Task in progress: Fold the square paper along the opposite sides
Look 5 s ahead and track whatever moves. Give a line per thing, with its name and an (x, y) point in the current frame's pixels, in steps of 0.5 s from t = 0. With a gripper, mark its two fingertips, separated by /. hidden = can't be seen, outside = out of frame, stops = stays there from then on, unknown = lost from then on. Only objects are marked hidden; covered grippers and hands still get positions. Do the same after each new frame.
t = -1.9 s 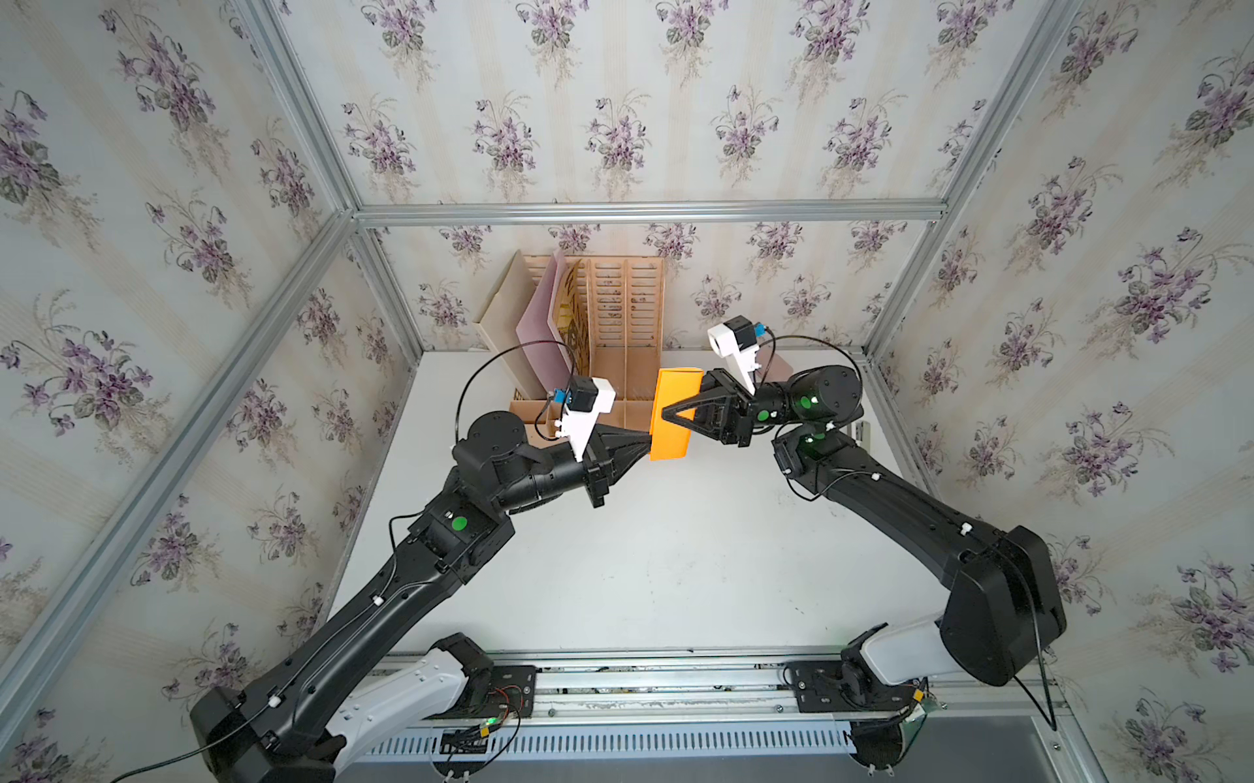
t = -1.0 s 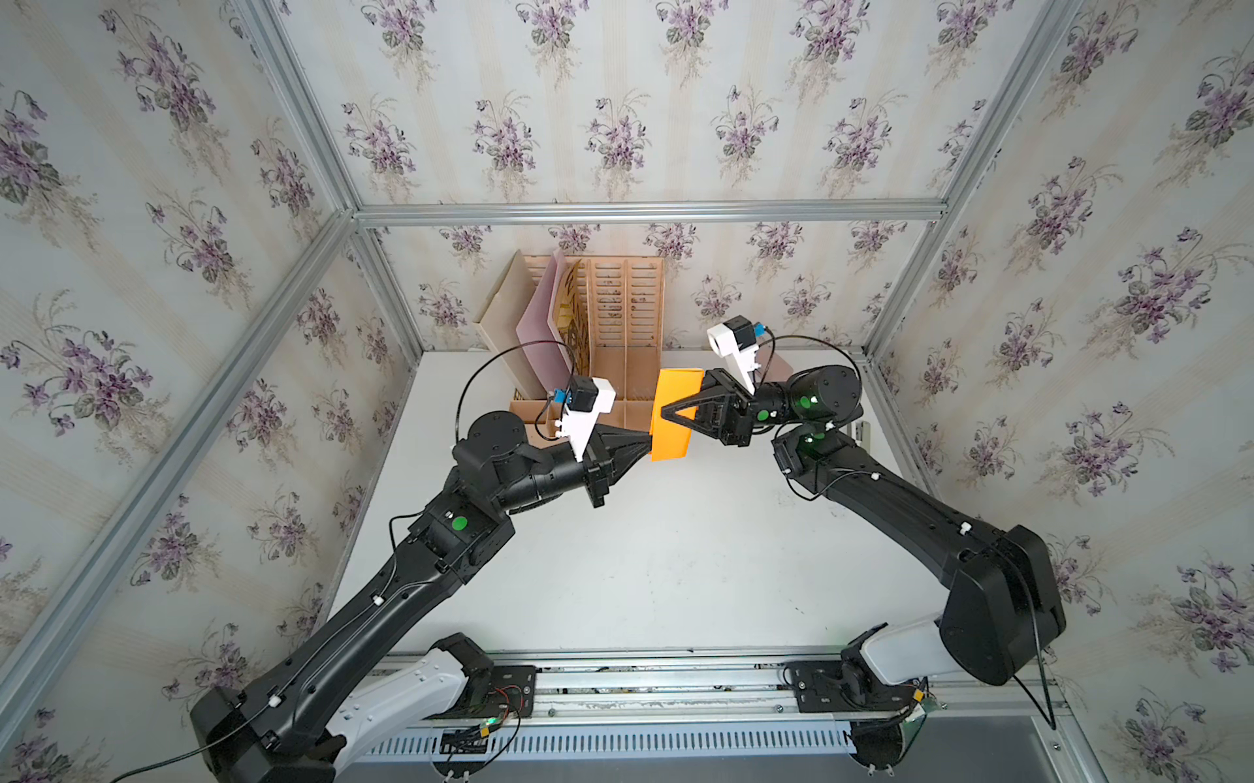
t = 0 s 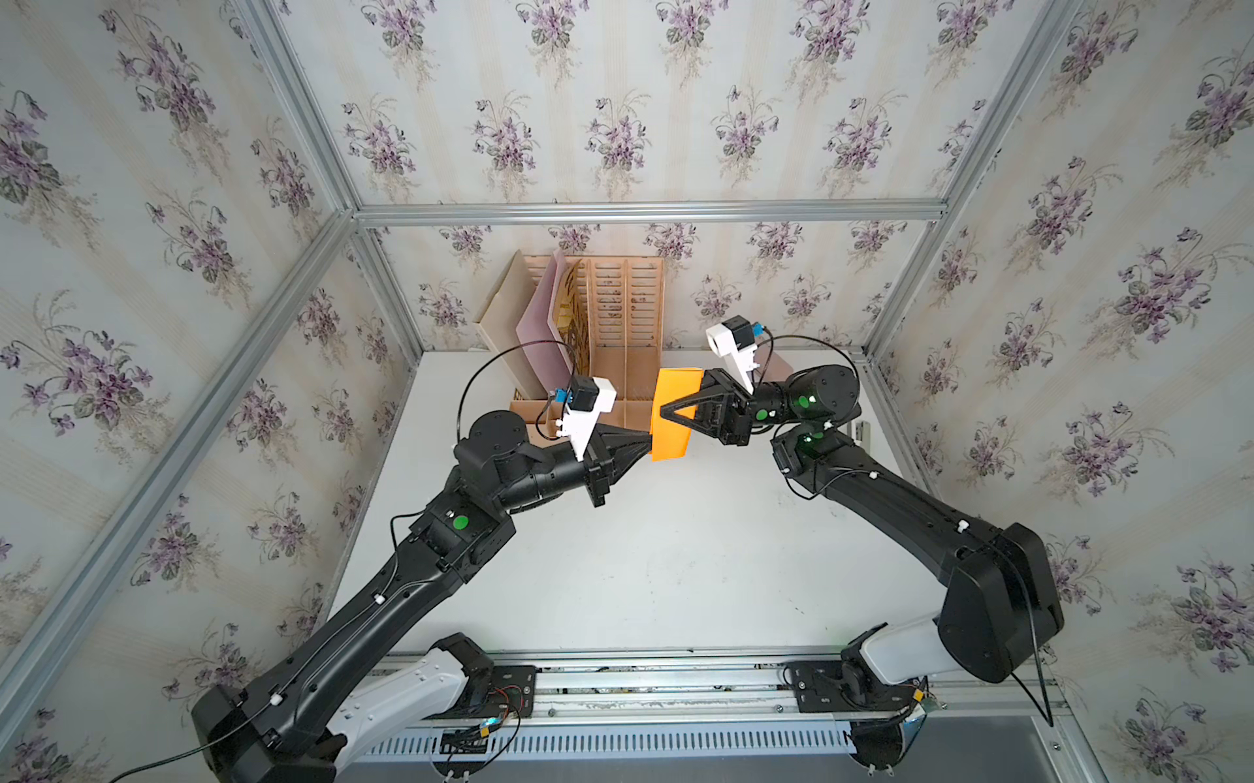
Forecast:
folded orange paper: (674, 413) (674, 413) (666, 414) (657, 426) (662, 454) (662, 460) stops
robot's left gripper: (656, 439)/(656, 440) (656, 439)/(656, 439) (638, 437)/(648, 455) (626, 428)/(643, 452) (635, 412)/(653, 439) (646, 419)/(662, 446) (652, 422)/(660, 438) (656, 431)/(657, 433) stops
robot's right gripper: (661, 411)/(659, 408) (660, 410)/(659, 409) (660, 411)/(660, 410) (639, 430)/(639, 429) (650, 452)/(650, 451) (649, 459)/(649, 458) (650, 462)/(649, 460) (650, 461)/(649, 460) (656, 457)/(651, 439) (658, 451)/(657, 446) (658, 452)/(657, 447)

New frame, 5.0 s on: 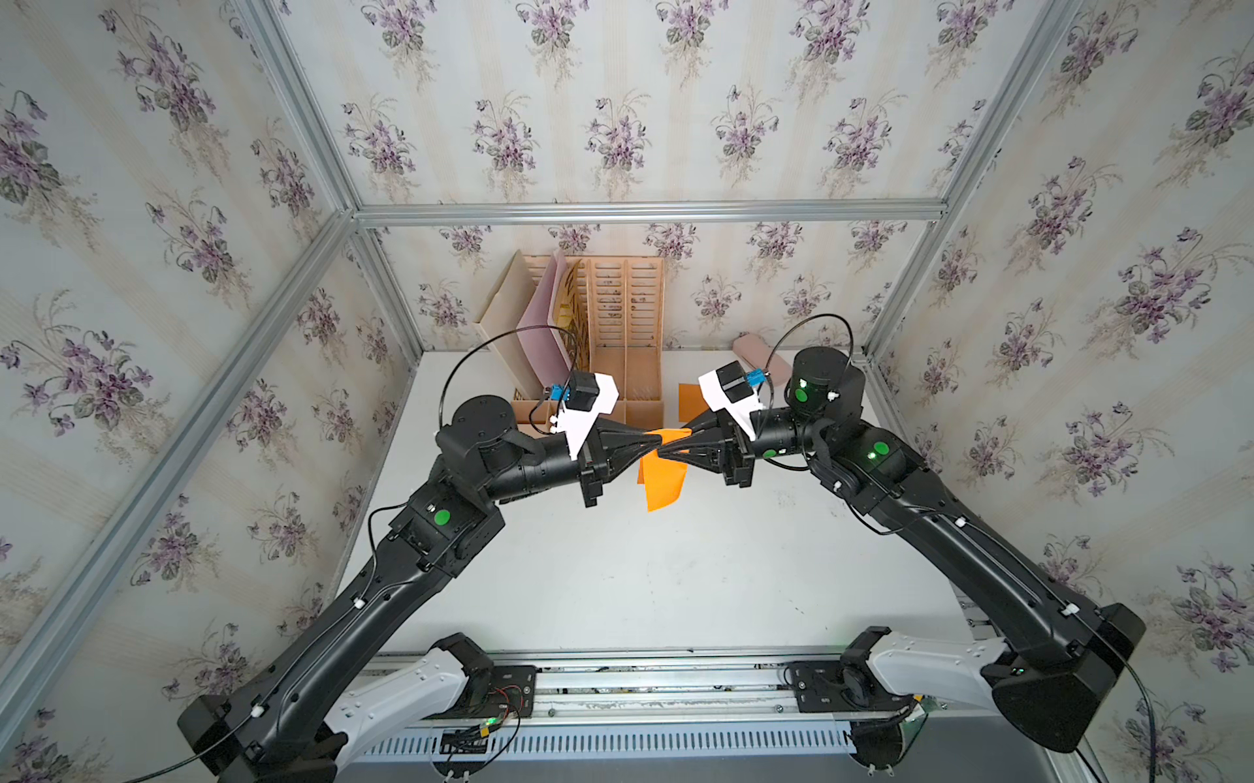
robot's right gripper: (658, 452)/(657, 447) (658, 452)/(657, 451) (657, 453)/(656, 447) (660, 463)/(657, 450) (658, 469)/(654, 450) (661, 474)/(657, 453) (661, 477)/(657, 456) (661, 470)/(661, 469) stops

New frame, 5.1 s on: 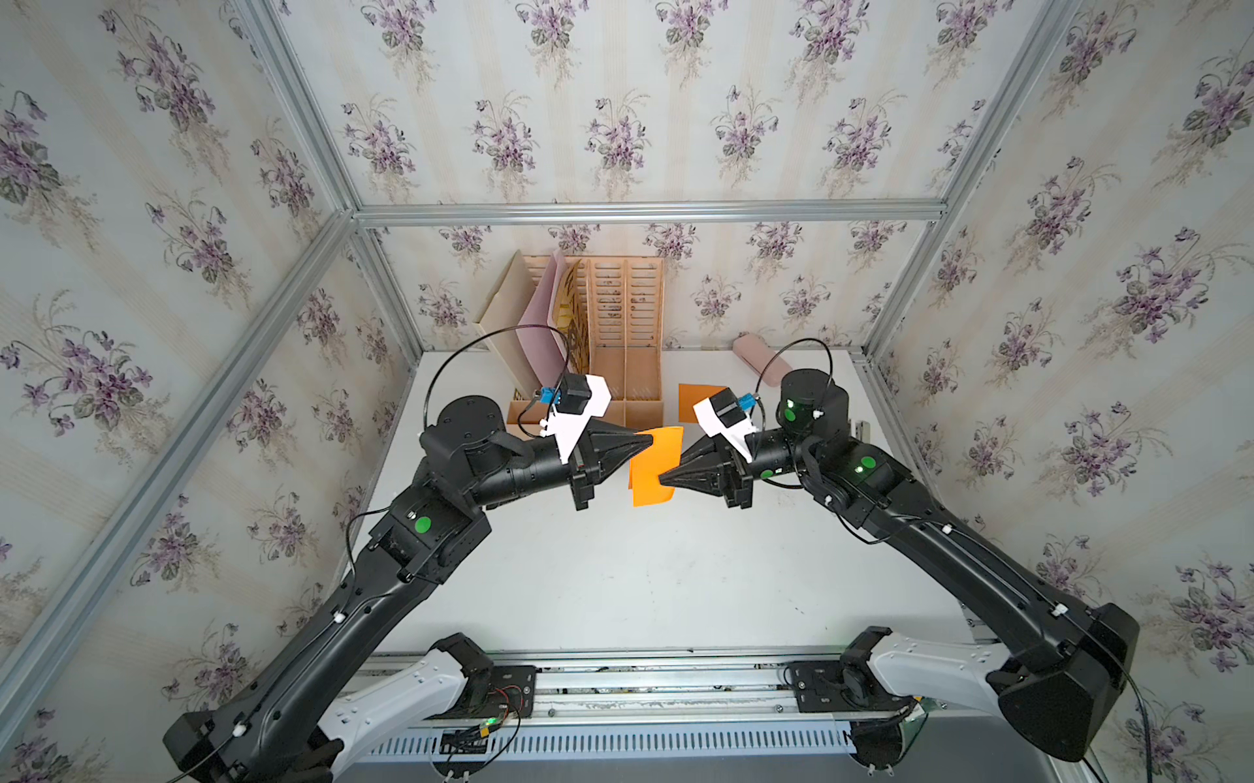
robot's left gripper: (650, 436)/(651, 437) (650, 432)/(651, 434) (649, 433)/(649, 434) (647, 433)/(648, 435) (648, 433)/(648, 434) (647, 443)/(647, 444) (647, 447)/(647, 448) (644, 455)/(645, 456) stops
robot's right gripper: (661, 481)/(659, 475) (661, 485)/(661, 483) (663, 491)/(661, 485) (664, 493)/(663, 491) (667, 500)/(662, 482) (661, 480)/(660, 478) (658, 468)/(657, 464) (658, 454)/(657, 452) (659, 453)/(659, 451) (660, 459)/(658, 444) (666, 469)/(663, 453)

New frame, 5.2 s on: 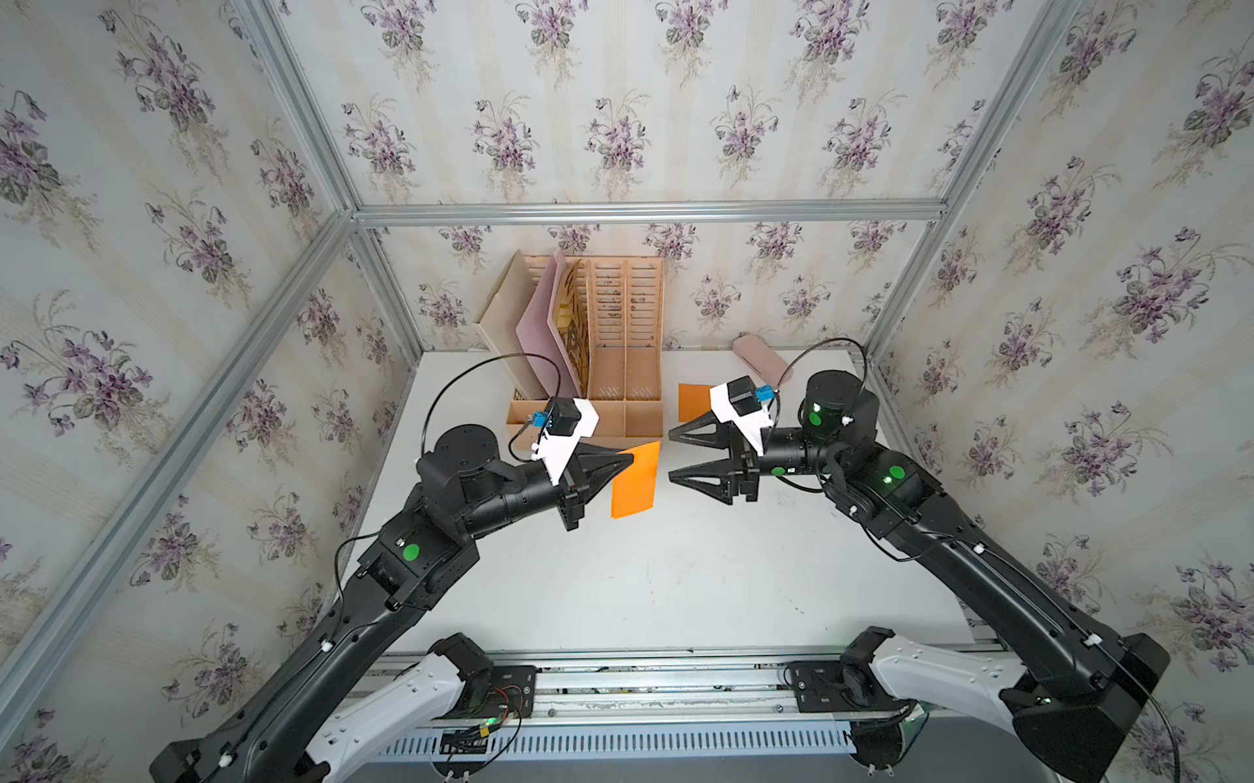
folded orange paper: (635, 480) (576, 494) (548, 528) (562, 537) (577, 537) stops
square orange paper: (703, 403) (703, 403) (703, 403) (703, 403) (703, 403) (703, 403) (703, 403) (703, 403) (703, 403) (702, 423) (700, 469)
robot's left gripper: (631, 455)/(632, 456) (580, 455)/(581, 456) (549, 502)/(550, 502) (570, 504)/(571, 505) (588, 514)/(589, 514) (586, 513)/(611, 515) (611, 456)/(649, 459) (592, 457)/(639, 468) (606, 450)/(654, 470) (606, 446)/(654, 467) (601, 459)/(649, 478)
robot's right gripper: (671, 474)/(671, 436) (682, 479)/(700, 444) (686, 535)/(686, 494) (682, 544)/(683, 507) (683, 546)/(686, 510) (684, 546)/(687, 509) (689, 496)/(706, 471) (709, 413)/(718, 413) (706, 391)/(707, 391) (708, 403)/(709, 403) (712, 472)/(713, 473)

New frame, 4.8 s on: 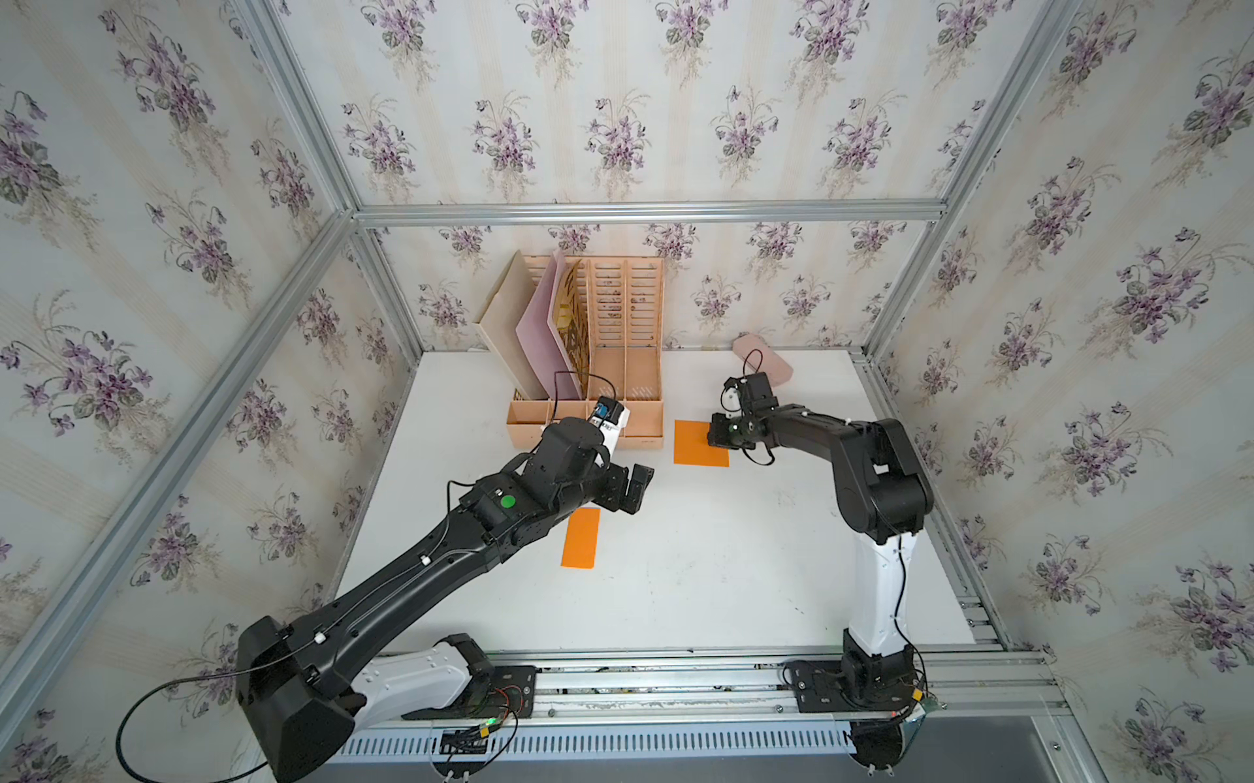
square orange paper: (701, 442) (697, 509) (704, 541) (710, 544) (711, 544) (711, 544) (711, 544) (711, 542) (709, 539) (708, 540) (709, 529)
robot's left gripper: (603, 452)/(651, 473) (601, 475)/(649, 492) (642, 509)/(643, 510) (662, 520)/(663, 520) (697, 525)/(698, 525) (692, 537)/(693, 537) (690, 541)/(690, 541) (692, 541)/(693, 541) (693, 539)/(694, 539) (692, 526)/(693, 526) (686, 473)/(688, 473)
robot's right gripper: (711, 442)/(711, 442) (709, 511)/(710, 511) (717, 525)/(718, 525) (722, 523)/(739, 524) (733, 542)/(759, 545) (725, 546)/(751, 549) (721, 541)/(746, 545) (713, 536)/(737, 540) (708, 536)/(725, 539) (709, 539)/(721, 540) (707, 525)/(718, 525)

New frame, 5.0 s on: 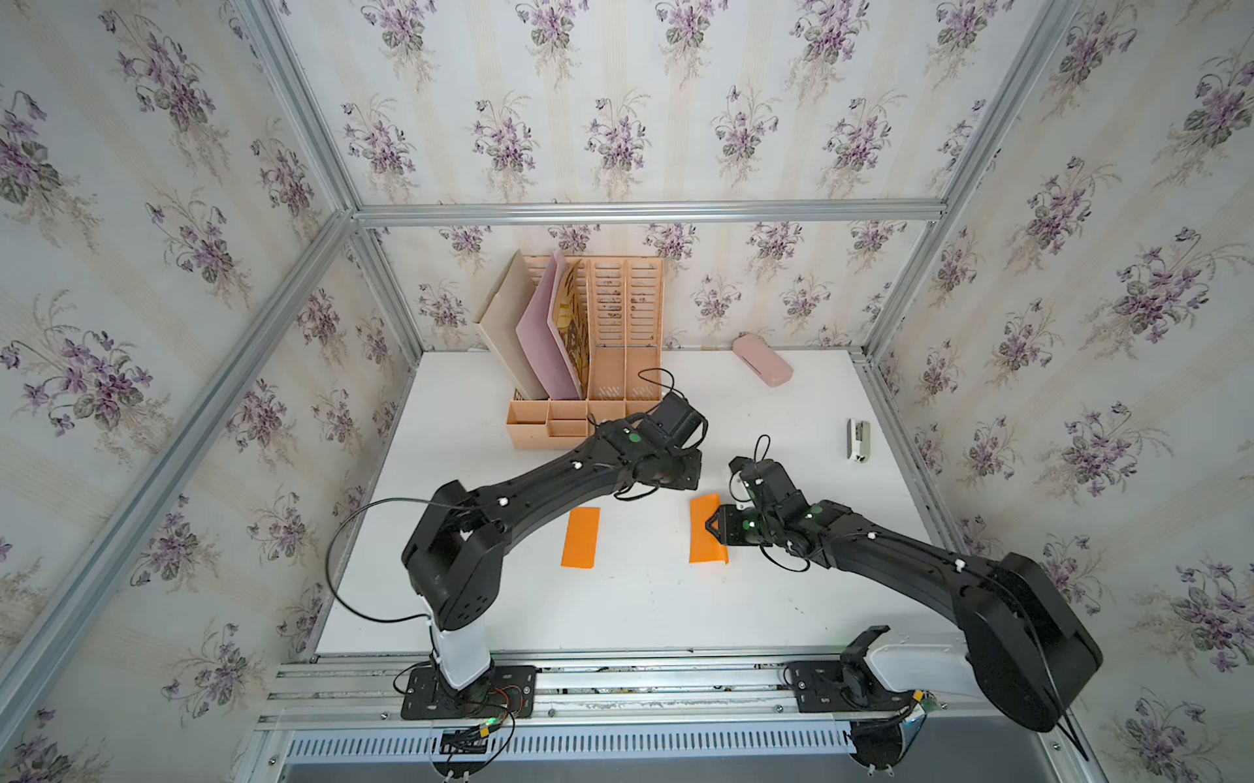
square orange paper: (709, 529) (703, 450) (705, 426) (703, 425) (699, 425) (699, 425) (695, 424) (686, 423) (705, 433) stops
robot's left gripper: (686, 473)/(688, 473) (630, 409)/(667, 427) (643, 419)/(665, 457) (659, 408)/(674, 445) (675, 400)/(685, 425) (683, 407)/(688, 419) (685, 410)/(686, 411) (676, 415)/(676, 416) (677, 422)/(677, 423) (673, 409)/(674, 410) (672, 406)/(673, 407)
robot's right gripper: (707, 525)/(718, 525) (698, 449)/(706, 442) (715, 427)/(715, 414) (716, 426)/(712, 412) (711, 426)/(707, 413) (710, 425)/(706, 412) (710, 425)/(706, 413) (718, 388)/(727, 365) (717, 399)/(727, 378) (728, 431)/(731, 406) (729, 439)/(728, 414)

